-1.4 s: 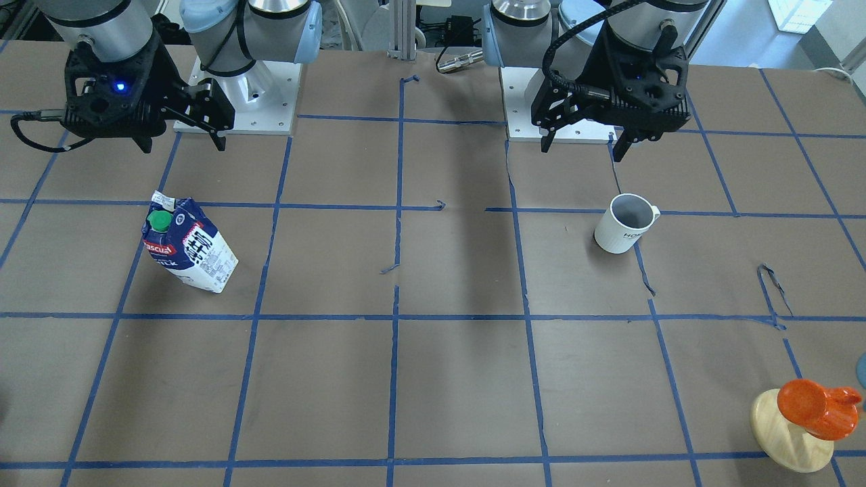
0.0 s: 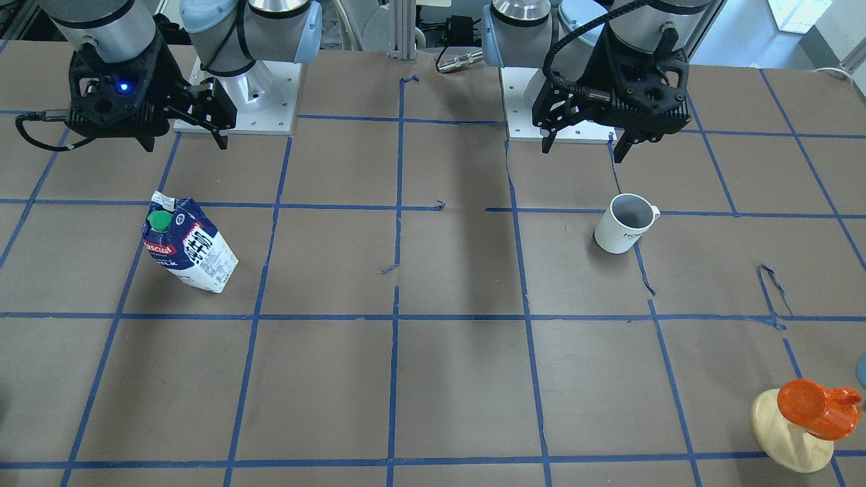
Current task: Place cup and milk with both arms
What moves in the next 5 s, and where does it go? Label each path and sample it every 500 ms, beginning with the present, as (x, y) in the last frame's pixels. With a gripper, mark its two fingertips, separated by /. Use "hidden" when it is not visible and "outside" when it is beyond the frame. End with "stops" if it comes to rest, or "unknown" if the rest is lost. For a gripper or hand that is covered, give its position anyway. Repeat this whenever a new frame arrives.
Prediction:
white mug: (624, 223) (624, 223) (624, 223) (624, 223) (624, 223) (623, 225) (614, 234) (595, 243) (515, 253) (455, 249) (403, 239)
robot's left gripper: (613, 158)/(548, 149) (614, 158)/(549, 149) (608, 167)/(547, 156) (617, 200)/(568, 191) (627, 209)/(584, 197) (616, 212)/(592, 205) (611, 219)/(609, 218) (584, 228)/(582, 227) (502, 238)/(500, 238) (425, 238)/(422, 238) (386, 221)/(383, 221)
robot's right gripper: (223, 145)/(156, 146) (223, 145)/(156, 147) (214, 154)/(147, 154) (181, 191)/(116, 185) (187, 215)/(129, 206) (194, 225)/(140, 213) (191, 228)/(138, 215) (184, 229)/(137, 215) (181, 229)/(143, 217) (175, 227)/(154, 220) (174, 227)/(152, 220)

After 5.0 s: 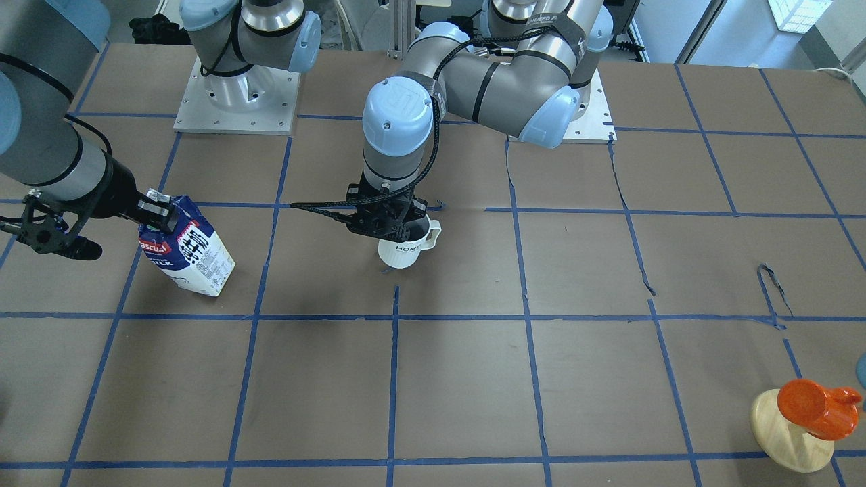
blue and white milk carton: (185, 248) (228, 246) (271, 244) (304, 243) (327, 242) (338, 240) stops
robot's left gripper: (386, 221)/(383, 221) (402, 214)/(370, 207) (481, 181)/(425, 177) (574, 173)/(511, 173) (622, 177)/(553, 178) (618, 185)/(550, 185) (612, 191)/(544, 190) (612, 191)/(544, 190) (616, 186)/(549, 185) stops
robot's right gripper: (174, 227)/(152, 220) (206, 225)/(182, 221) (253, 218)/(229, 216) (305, 217)/(282, 216) (328, 218)/(305, 216) (340, 215)/(317, 213) (342, 213)/(320, 211) (349, 213)/(307, 209) (333, 211)/(273, 207) (241, 194)/(172, 189) (207, 177)/(136, 172)

